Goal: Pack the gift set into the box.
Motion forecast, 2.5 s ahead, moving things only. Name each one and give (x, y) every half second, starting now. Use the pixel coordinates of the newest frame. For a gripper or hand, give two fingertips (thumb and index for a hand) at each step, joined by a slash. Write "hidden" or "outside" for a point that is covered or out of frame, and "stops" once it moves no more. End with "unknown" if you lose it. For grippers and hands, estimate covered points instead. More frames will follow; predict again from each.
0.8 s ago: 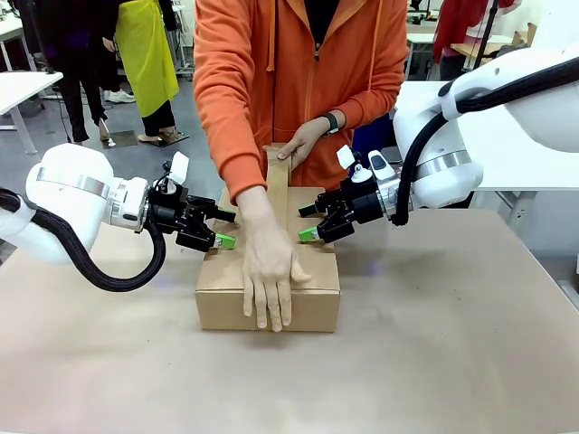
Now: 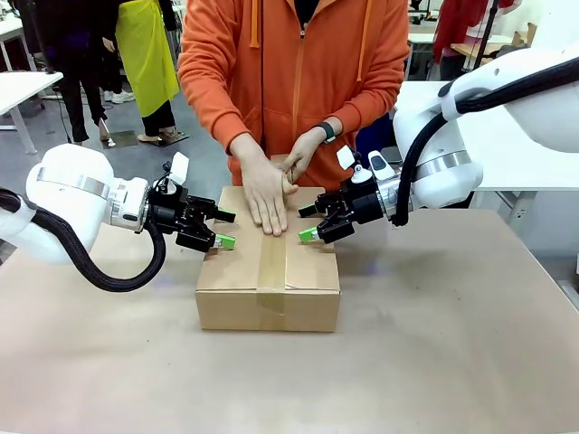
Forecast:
hand on the left: (297, 188)/(285, 229) (291, 177)/(287, 214) (286, 167)/(289, 198) (272, 169)/(275, 190) (228, 194)/(224, 208) (218, 202)/(215, 215)
hand on the right: (283, 171)/(292, 183) (301, 178)/(308, 189) (319, 184)/(325, 196) (329, 192)/(333, 204) (326, 201)/(330, 213) (326, 204)/(331, 216)
robot's left gripper: (233, 243)/(234, 218) (233, 243)/(234, 218) (233, 243)/(234, 218) (233, 243)/(234, 218) (233, 241)/(234, 216) (104, 169)/(118, 141)
robot's right gripper: (301, 216)/(300, 236) (301, 216)/(300, 236) (301, 215)/(300, 236) (300, 215)/(300, 236) (300, 214)/(300, 235) (375, 156)/(380, 184)

